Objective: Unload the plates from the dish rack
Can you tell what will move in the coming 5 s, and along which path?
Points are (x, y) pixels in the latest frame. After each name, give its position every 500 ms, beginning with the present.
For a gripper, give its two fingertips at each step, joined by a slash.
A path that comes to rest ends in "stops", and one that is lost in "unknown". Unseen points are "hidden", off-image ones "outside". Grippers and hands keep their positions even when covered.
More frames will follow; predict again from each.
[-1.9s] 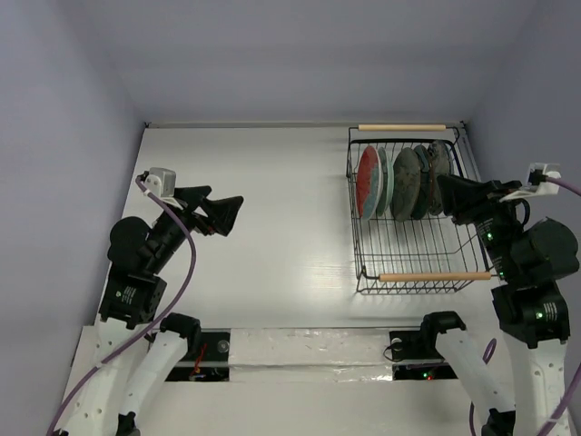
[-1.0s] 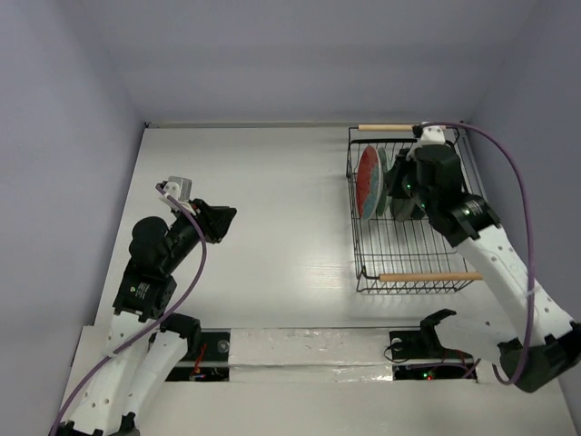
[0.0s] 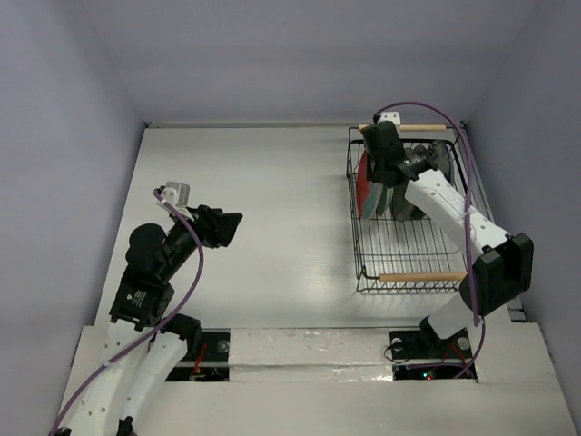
red plate with teal flower: (369, 183) (369, 182) (371, 174) (374, 156) (304, 146) (266, 190) (259, 205) (259, 211) stops
left gripper: (242, 214)/(228, 245) (241, 214)/(228, 246) (241, 214)/(228, 246) (240, 214)/(227, 246) (234, 212)/(223, 243) (233, 212)/(223, 243) (233, 212)/(223, 243) (233, 213)/(223, 243) (229, 213)/(218, 245) stops
right gripper: (366, 173)/(381, 176) (363, 172)/(371, 174) (364, 165)/(372, 167) (379, 147)/(386, 150) (327, 140)/(331, 148) (283, 179)/(287, 186) (276, 200)/(280, 206) (275, 213)/(283, 217) (304, 173)/(310, 186) (351, 167)/(367, 175) (374, 172)/(388, 175)

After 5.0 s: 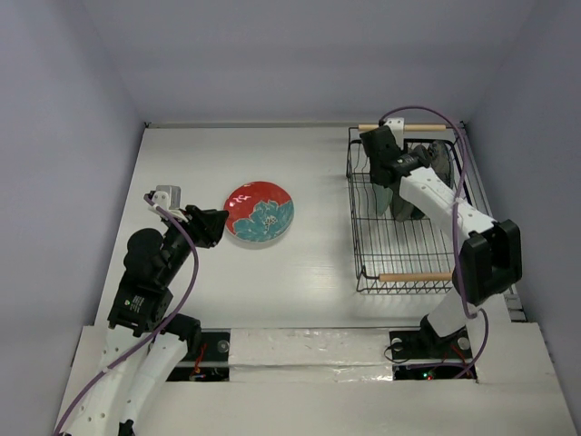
light green plate: (384, 182) (385, 180) (398, 160) (333, 147) (252, 196) (249, 198) (252, 202) (258, 208) stops
right gripper: (374, 173)/(389, 175) (379, 171)/(386, 173) (394, 152)/(401, 154) (352, 147)/(357, 155) (270, 190)/(276, 196) (266, 195)/(273, 200) (265, 200)/(274, 206) (268, 207)/(281, 214) (279, 208)/(287, 214) (370, 180)/(382, 191) (403, 174)/(417, 180)

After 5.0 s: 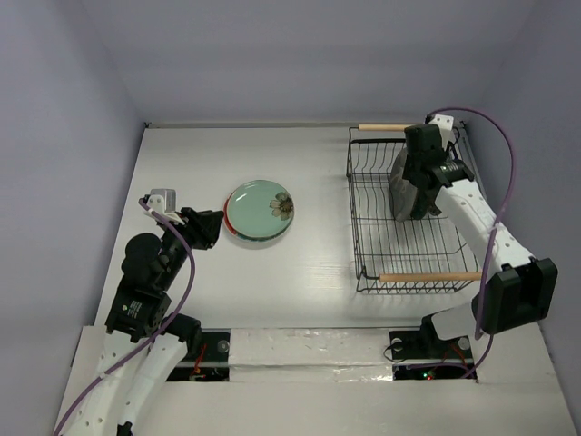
grey reindeer plate: (405, 184) (405, 183) (405, 183) (402, 153) (288, 177) (258, 194) (257, 201) (263, 206) stops
right gripper: (403, 174)/(418, 180) (404, 174)/(415, 178) (406, 174)/(413, 176) (417, 161)/(421, 170) (309, 174)/(315, 182) (278, 191)/(286, 197) (272, 197)/(284, 203) (275, 204)/(293, 209) (302, 202)/(318, 206) (386, 174)/(402, 187) (406, 174)/(422, 180)

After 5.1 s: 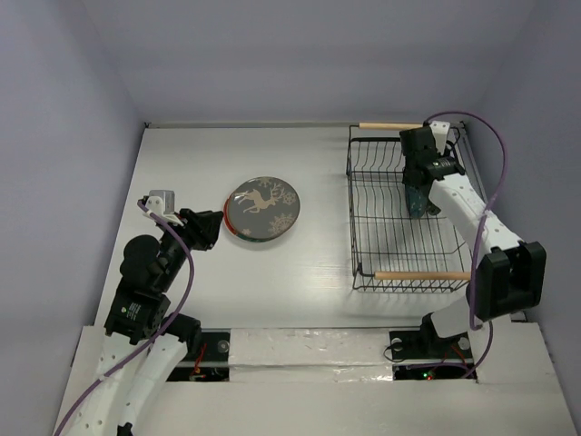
dark teal plate: (418, 181) (417, 180) (425, 173) (372, 146) (273, 191) (261, 196) (264, 202) stops
right gripper: (407, 175)/(422, 179) (411, 172)/(419, 173) (422, 165)/(429, 167) (395, 155)/(399, 164) (295, 190)/(302, 195) (279, 197)/(291, 202) (276, 201)/(294, 207) (280, 211)/(296, 212) (332, 171)/(340, 184) (406, 169)/(425, 178) (423, 172)/(438, 175)

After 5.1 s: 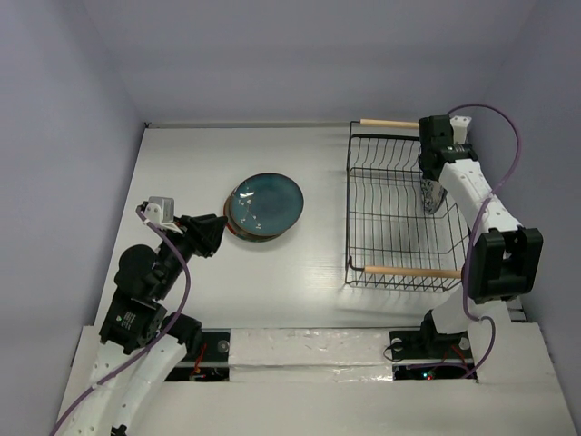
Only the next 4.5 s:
white plate with blue floral rim: (436, 177) (434, 175) (381, 159) (319, 141) (256, 188) (261, 194) (267, 199) stops
right gripper: (424, 172)/(438, 174) (426, 169)/(433, 171) (387, 161)/(393, 167) (341, 153)/(347, 162) (277, 194)/(285, 198) (279, 202)/(288, 206) (276, 206)/(295, 211) (282, 210)/(298, 211) (314, 193)/(318, 208) (420, 172)/(420, 208)

